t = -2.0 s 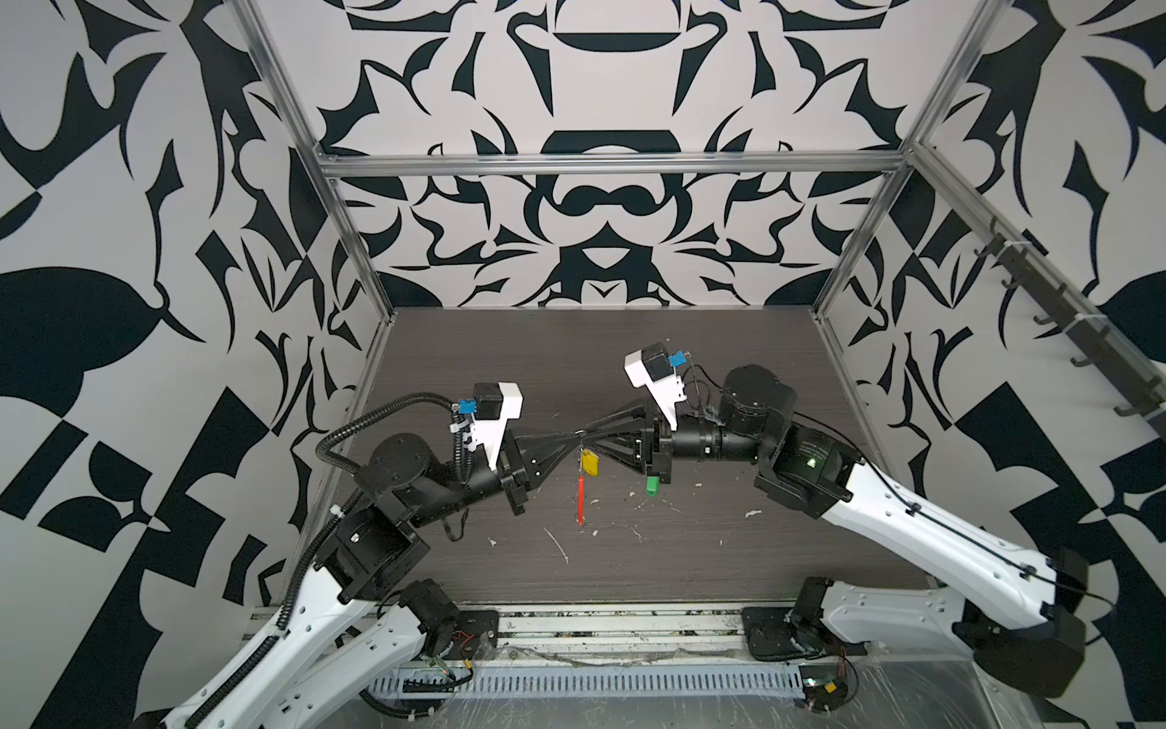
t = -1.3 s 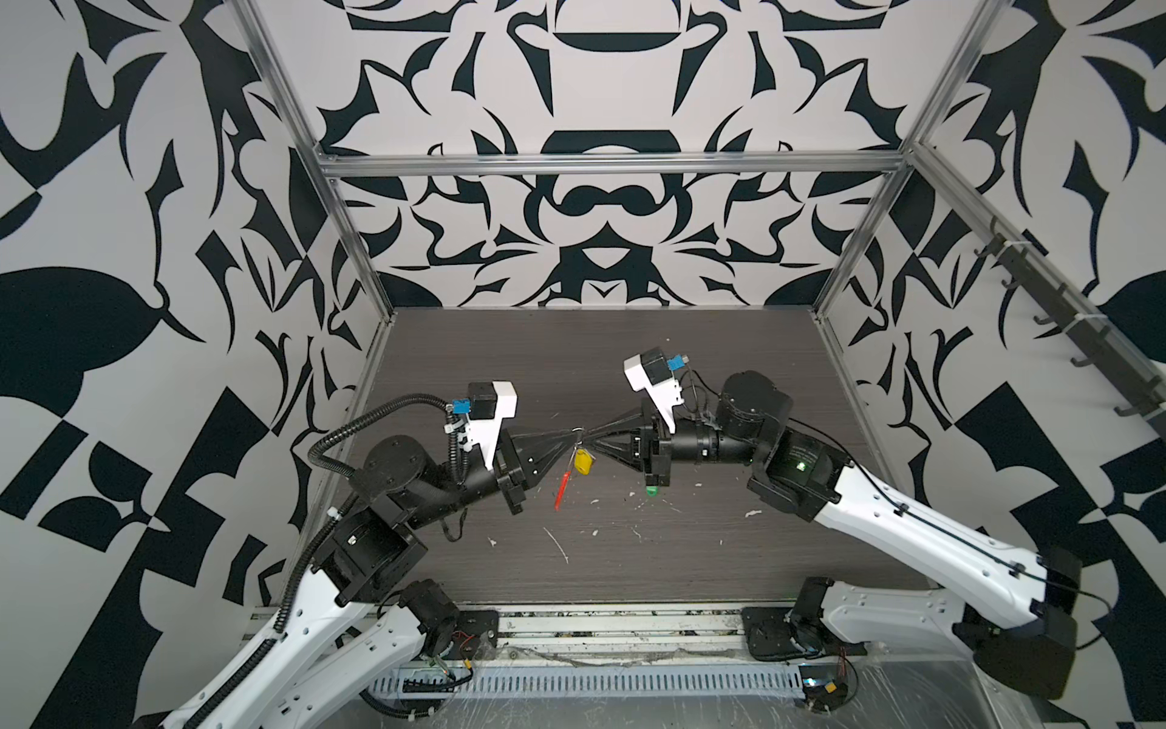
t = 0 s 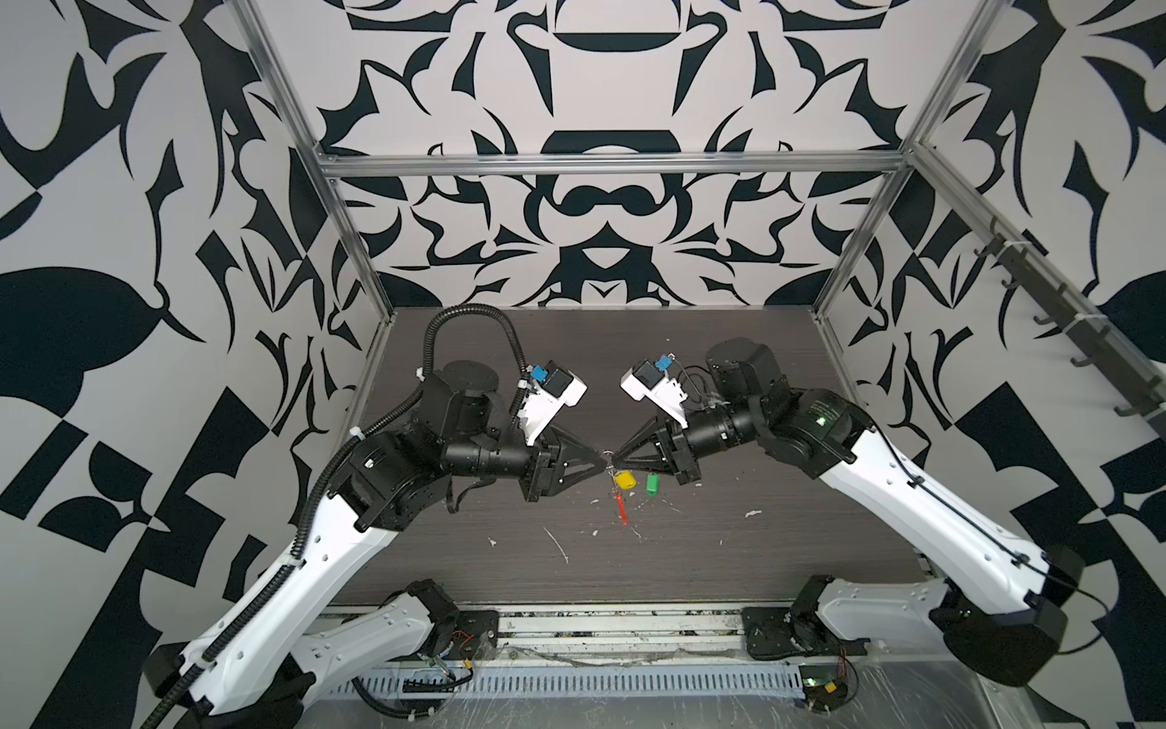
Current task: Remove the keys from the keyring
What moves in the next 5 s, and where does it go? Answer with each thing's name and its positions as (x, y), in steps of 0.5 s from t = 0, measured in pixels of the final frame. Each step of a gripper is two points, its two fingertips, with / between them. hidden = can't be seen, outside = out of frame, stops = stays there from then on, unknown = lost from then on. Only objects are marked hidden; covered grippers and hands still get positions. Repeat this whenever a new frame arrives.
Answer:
metal keyring with red grip: (618, 492) (614, 499) (608, 498) (601, 492) (590, 486) (592, 481) (596, 478) (596, 477) (590, 475) (565, 473) (558, 471)
key with yellow tag: (623, 477) (618, 484) (614, 483) (610, 476) (596, 465) (597, 456) (597, 455) (593, 456) (588, 459) (576, 463) (566, 464)
robot's left gripper: (598, 455)/(605, 466) (603, 457)/(608, 463) (604, 461)/(607, 467) (598, 458)/(598, 458) (590, 448)/(590, 449) (589, 435)/(589, 436) (592, 437)/(592, 437) (587, 434)/(587, 434) (581, 430)/(581, 430) stops
robot's right gripper: (614, 463)/(614, 462) (611, 473)/(611, 472) (609, 469)/(609, 468) (606, 461)/(607, 451) (621, 451)/(626, 432) (604, 473)/(611, 449) (594, 457)/(602, 435) (594, 451)/(595, 449) (583, 459)/(584, 457) (569, 460)/(570, 458) (560, 457)/(561, 455)

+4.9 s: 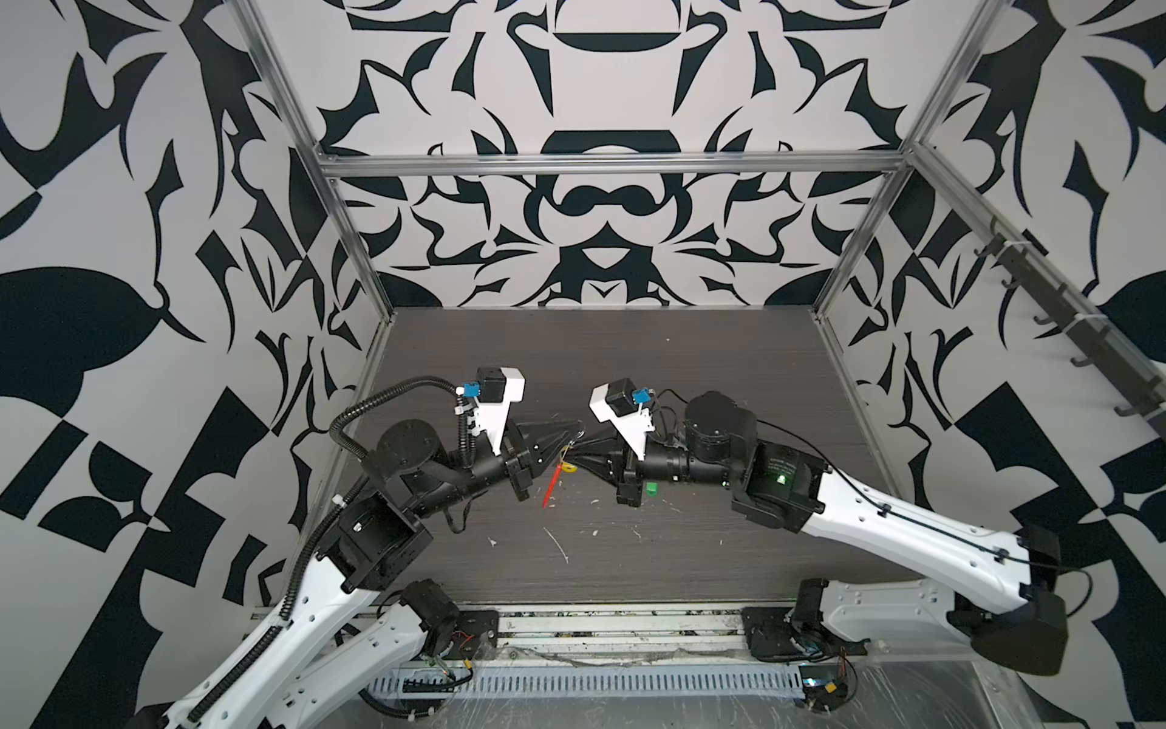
key with yellow tag: (568, 463) (558, 466) (558, 468) (597, 468) (626, 478) (628, 494) (621, 496) (618, 493) hidden hidden (618, 492)
robot's left gripper: (581, 425)/(581, 425) (576, 417)/(576, 417) (569, 417)/(570, 417) (557, 417)/(558, 417) (545, 422)/(545, 422) (549, 425)/(549, 426) (549, 425)/(550, 426) (549, 426)/(550, 426) (551, 421)/(551, 421) (551, 419)/(552, 419) (531, 412)/(558, 420)
robot's right gripper: (562, 458)/(562, 456) (551, 452)/(551, 450) (551, 462)/(552, 460) (593, 469)/(593, 468) (626, 468)/(627, 467) (624, 493)/(625, 492) (616, 488)/(631, 483) (617, 460)/(638, 449) (575, 473)/(589, 439) (551, 457)/(566, 434) (560, 448)/(562, 446)

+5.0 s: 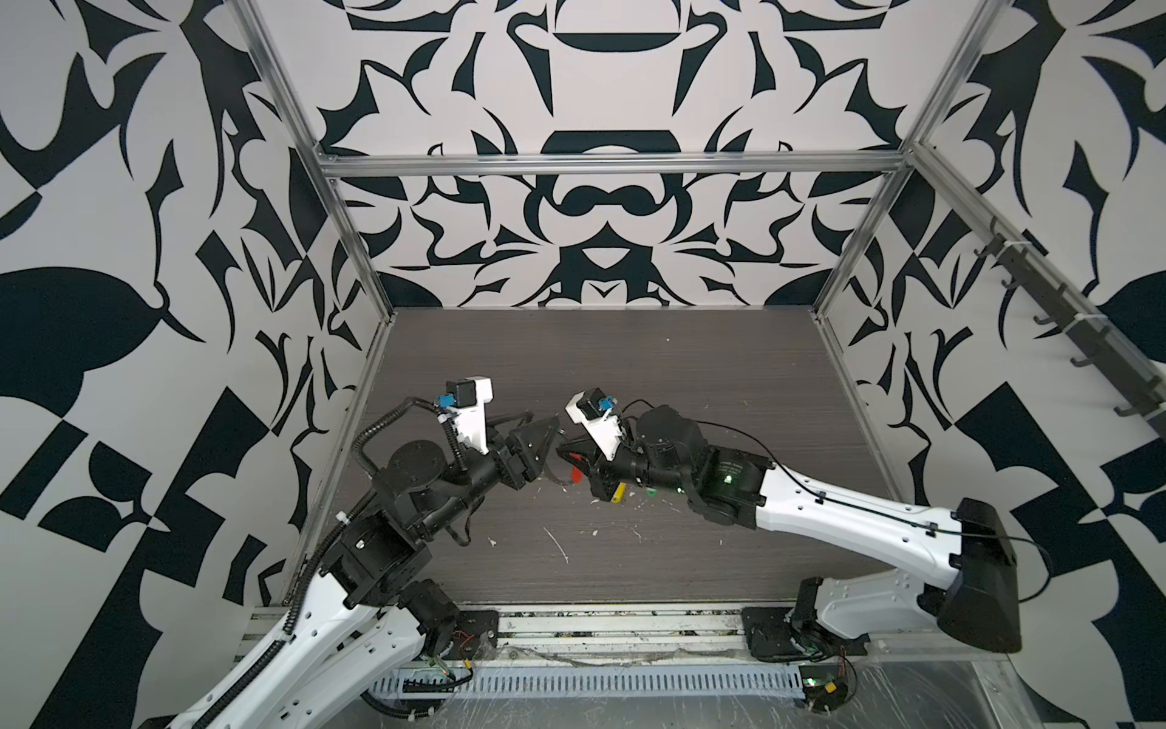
metal keyring with red grip: (563, 459) (572, 479) (569, 501) stops
robot's left gripper: (531, 412)/(558, 420) (506, 408)/(545, 422) (507, 410)/(546, 423) (499, 401)/(546, 406) (420, 392)/(468, 373) (390, 433)/(434, 412) (404, 433)/(448, 417) (405, 421)/(450, 406) stops
robot's right gripper: (560, 448)/(562, 446) (571, 467)/(572, 467) (573, 475)/(598, 468) (628, 432)/(661, 420) (669, 418)/(713, 411) (678, 422)/(723, 415) (690, 415)/(739, 408) (749, 414)/(800, 418) (739, 426)/(785, 426) stops

